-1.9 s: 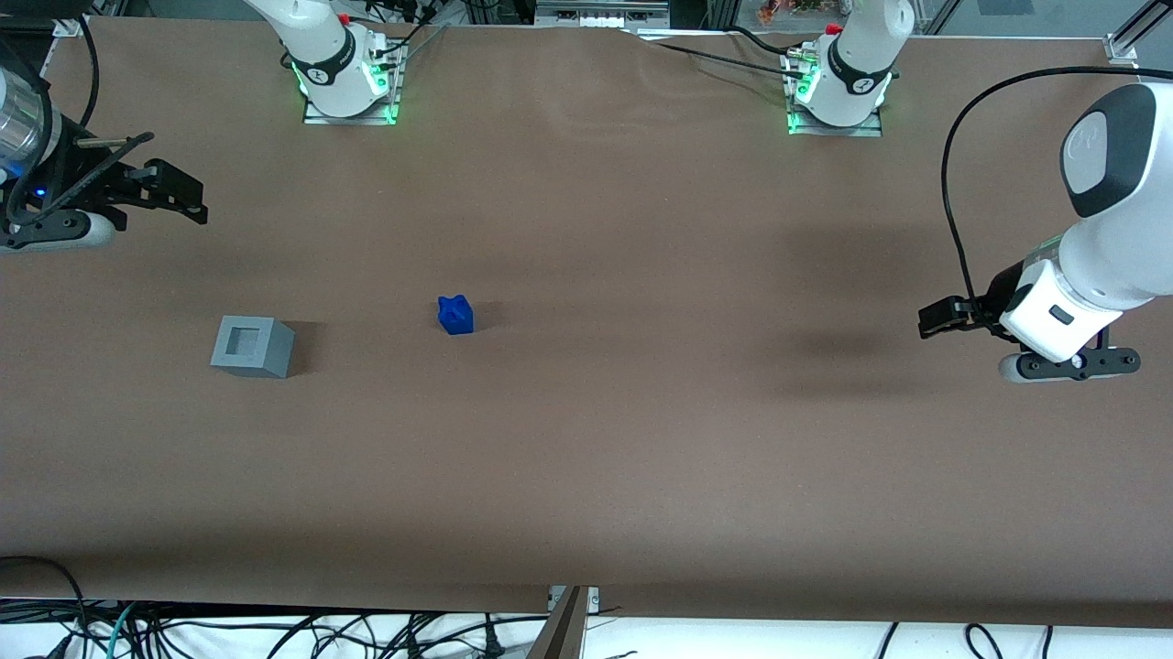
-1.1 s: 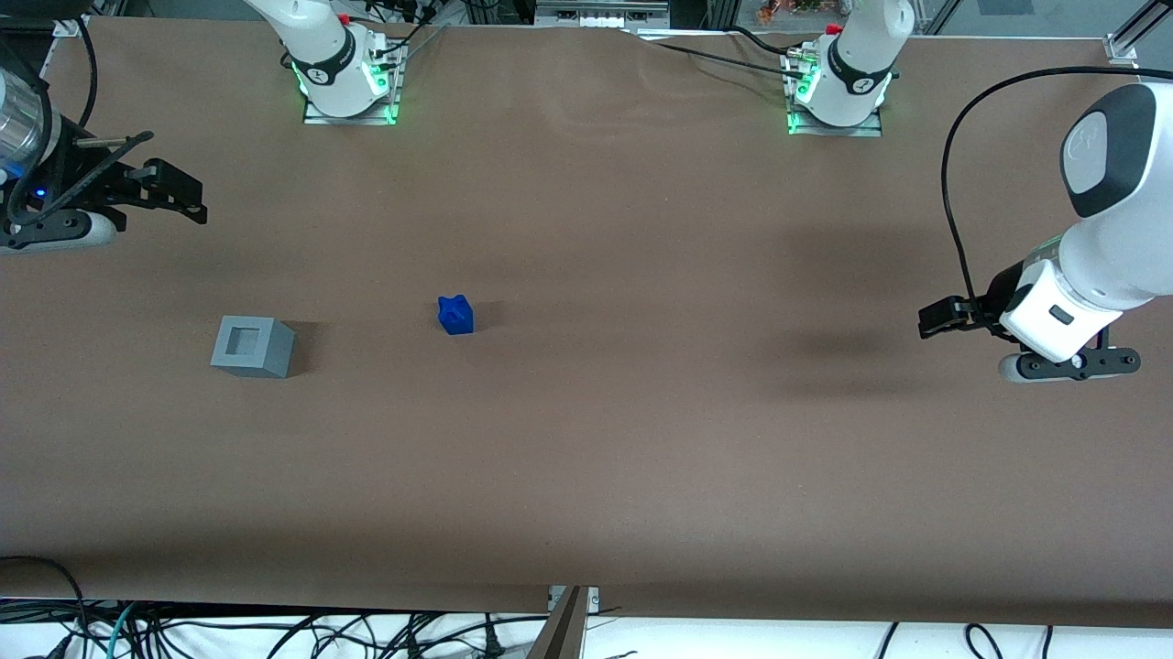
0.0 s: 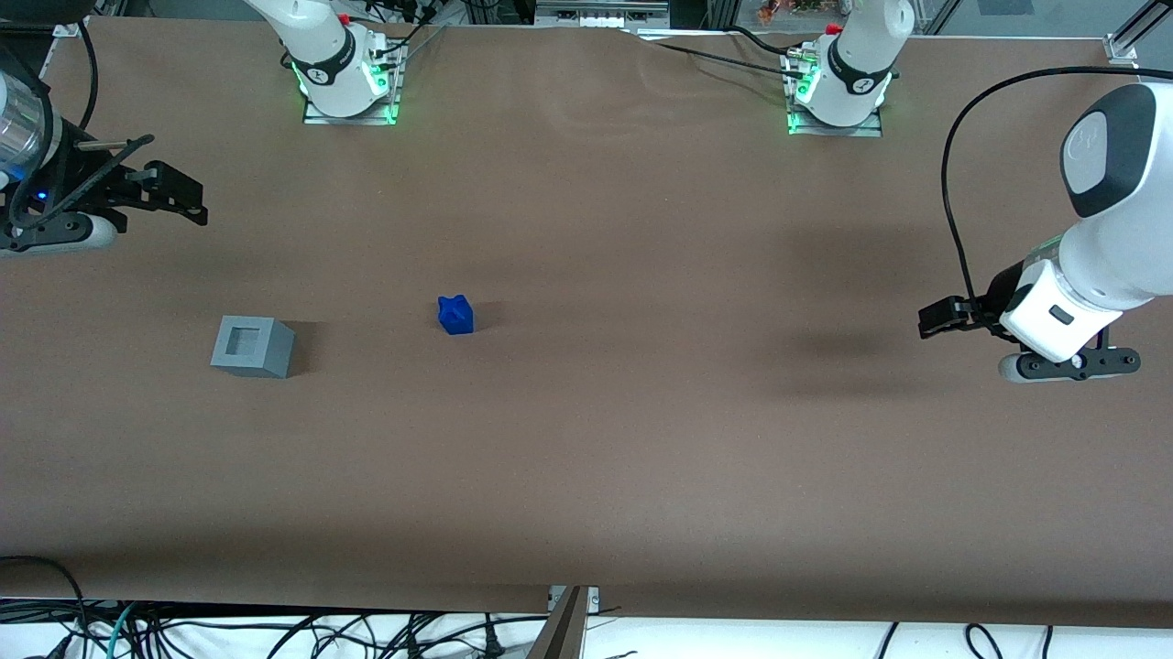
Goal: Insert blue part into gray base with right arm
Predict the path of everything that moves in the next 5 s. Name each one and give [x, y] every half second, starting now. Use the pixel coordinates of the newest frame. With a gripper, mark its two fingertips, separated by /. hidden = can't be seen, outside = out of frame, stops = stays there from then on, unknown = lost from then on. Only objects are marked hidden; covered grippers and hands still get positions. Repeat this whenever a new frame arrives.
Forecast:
gripper: [128, 226]/[201, 219] [129, 227]/[202, 220] [129, 227]/[202, 220] [133, 229]/[205, 223] [137, 229]/[208, 221] [152, 229]/[224, 219] [215, 224]/[284, 213] [302, 217]/[370, 213] [374, 213]/[441, 210] [385, 245]/[449, 244] [384, 287]/[442, 287]

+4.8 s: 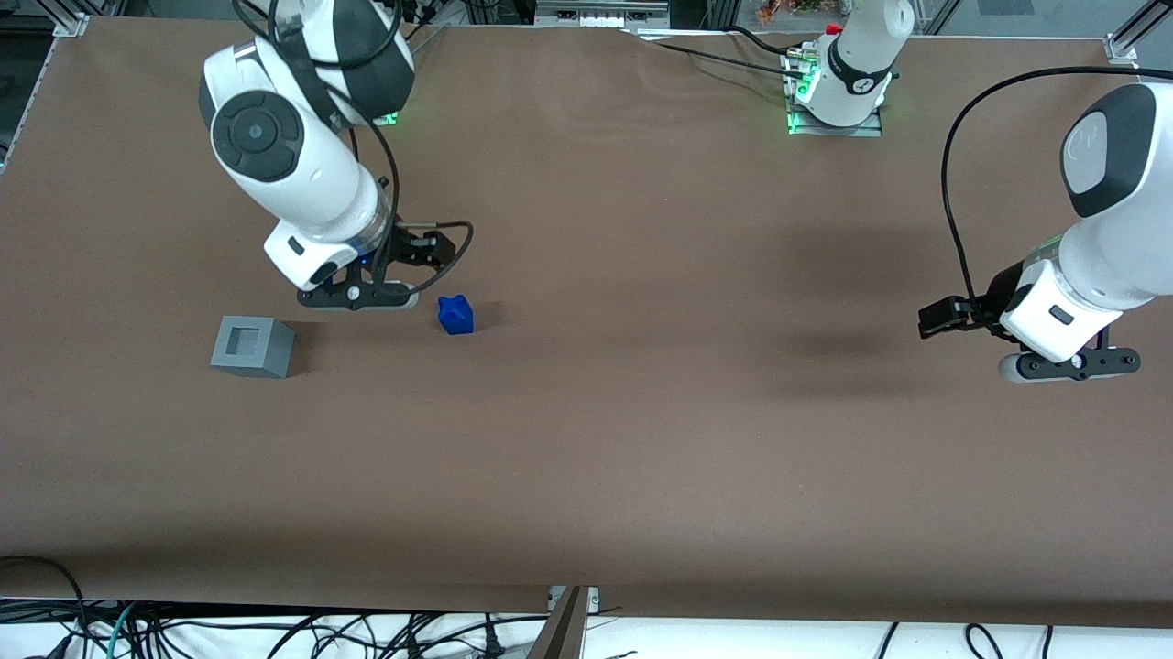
blue part: [456, 315] [456, 315] [456, 315] [456, 315] [456, 315] [456, 315] [456, 315] [456, 315] [456, 315] [424, 321] [390, 327]
gripper: [377, 270]/[439, 269] [395, 300]/[450, 300] [409, 315]/[460, 315] [415, 311]/[466, 311] [424, 314]/[473, 313] [423, 315]/[471, 313] [432, 313]/[480, 307] [433, 313]/[479, 307] [439, 314]/[475, 310] [443, 315]/[469, 312] [420, 321]/[447, 318]

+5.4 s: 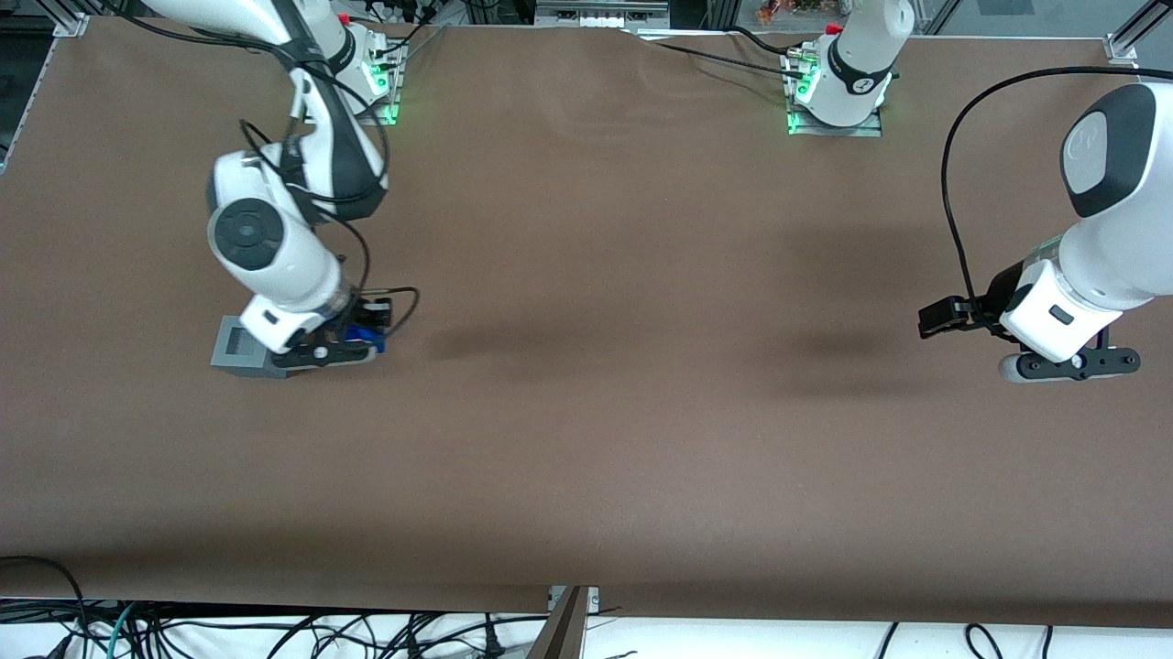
blue part: [363, 331] [254, 328] [226, 326] [224, 335] stops
gripper: [343, 331]/[373, 329] [231, 321]/[263, 318] [208, 321]/[238, 318] [208, 332]/[235, 329] stops

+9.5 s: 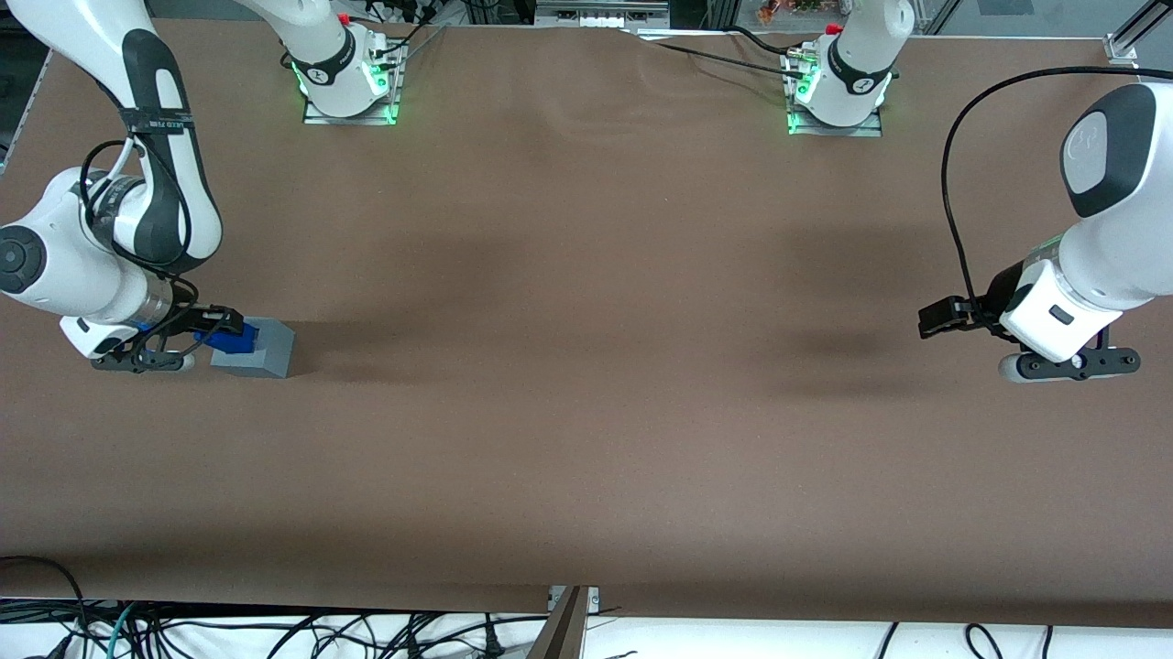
gripper: [212, 331]/[239, 331] [214, 331]/[241, 332] [216, 333]/[244, 334] [218, 335]/[245, 336] [218, 336]/[246, 337] [209, 336]/[251, 338] [193, 336]/[245, 337] [177, 303]/[234, 297] [156, 284]/[217, 275] [180, 274]/[242, 264] [148, 242]/[214, 231]

